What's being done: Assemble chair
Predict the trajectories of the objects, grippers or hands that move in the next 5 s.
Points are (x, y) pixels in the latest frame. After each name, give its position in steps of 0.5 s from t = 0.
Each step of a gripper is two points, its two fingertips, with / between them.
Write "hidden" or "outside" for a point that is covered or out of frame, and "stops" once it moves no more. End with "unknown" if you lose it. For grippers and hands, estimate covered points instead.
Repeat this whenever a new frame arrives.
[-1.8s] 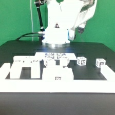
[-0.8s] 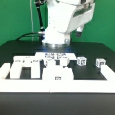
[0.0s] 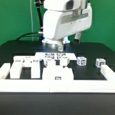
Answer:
white chair seat: (58, 74) (58, 74) (58, 74) (58, 74) (58, 74) (58, 74) (58, 74) (57, 74) (63, 75) (75, 75) (86, 76)
gripper: (63, 50)/(74, 45) (60, 55)/(77, 52) (60, 57)/(80, 56) (59, 63)/(79, 61) (59, 70)/(78, 68) (61, 75)/(80, 73) (64, 75)/(76, 74) (70, 74)/(71, 74) (70, 74)/(71, 74) (88, 75)/(88, 75) (99, 76)/(99, 76)

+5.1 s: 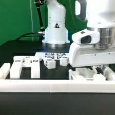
gripper: (99, 76)/(100, 76) (101, 76)/(102, 76) (98, 77)/(104, 76) (88, 66)/(106, 64) (81, 63)/(99, 61) (75, 61)/(93, 59) (66, 60)/(83, 59) (59, 56)/(76, 56) (53, 54)/(69, 55) (53, 57)/(69, 58) (55, 56)/(71, 56)

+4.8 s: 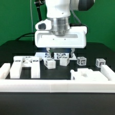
white chair leg: (65, 61) (65, 61) (65, 61) (65, 61) (65, 60) (66, 60) (66, 55) (67, 51) (68, 51) (68, 52) (70, 52)
gripper: (54, 57)/(69, 57) (56, 56)/(72, 56) (57, 57)/(72, 57) (57, 59)/(72, 59) (57, 60)/(70, 61) (62, 61)/(68, 61) (63, 54)/(70, 53) (62, 52)/(70, 51) (66, 49)/(74, 48) (63, 50)/(72, 49) (63, 48)/(72, 47)

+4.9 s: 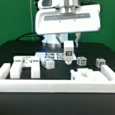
white chair leg: (69, 52) (76, 52) (84, 53) (87, 54) (90, 56) (96, 58) (102, 60) (103, 63) (102, 65) (102, 66) (102, 66)
gripper: (64, 47)/(73, 47) (72, 45)/(81, 44) (74, 45)/(83, 45) (83, 48)/(92, 47) (86, 51)/(96, 51) (90, 52)/(100, 51) (98, 54)/(107, 54) (98, 57)/(107, 56) (98, 59)/(107, 58) (98, 61)/(107, 61) (95, 61)/(109, 61)

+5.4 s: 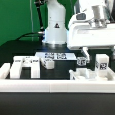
white chair seat: (89, 77) (89, 77) (89, 77) (89, 77) (89, 77) (89, 77) (89, 77) (93, 76) (95, 76) stops
white chair leg: (102, 66) (102, 66) (102, 66) (102, 66) (102, 66) (102, 66) (102, 66) (104, 67) (105, 67) (107, 67) (107, 67)
gripper: (92, 61)/(112, 61) (91, 55)/(111, 54) (94, 59)/(114, 57) (95, 62)/(114, 59) (91, 63)/(111, 60) (98, 61)/(108, 59) (98, 61)/(107, 59) (99, 61)/(109, 60) (101, 60)/(109, 61) (104, 60)/(111, 61) (100, 60)/outside

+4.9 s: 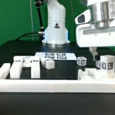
white chair leg: (107, 67) (107, 67) (107, 67) (107, 67) (107, 67) (107, 68) (108, 67) (109, 67) (110, 68) stops
gripper: (100, 60)/outside (99, 61)/outside (96, 62)/outside (101, 62)/(112, 60) (102, 62)/(111, 61) (103, 62)/(112, 62) (106, 61)/(113, 62) (108, 61)/(113, 62) (105, 60)/outside (102, 61)/outside (99, 63)/outside

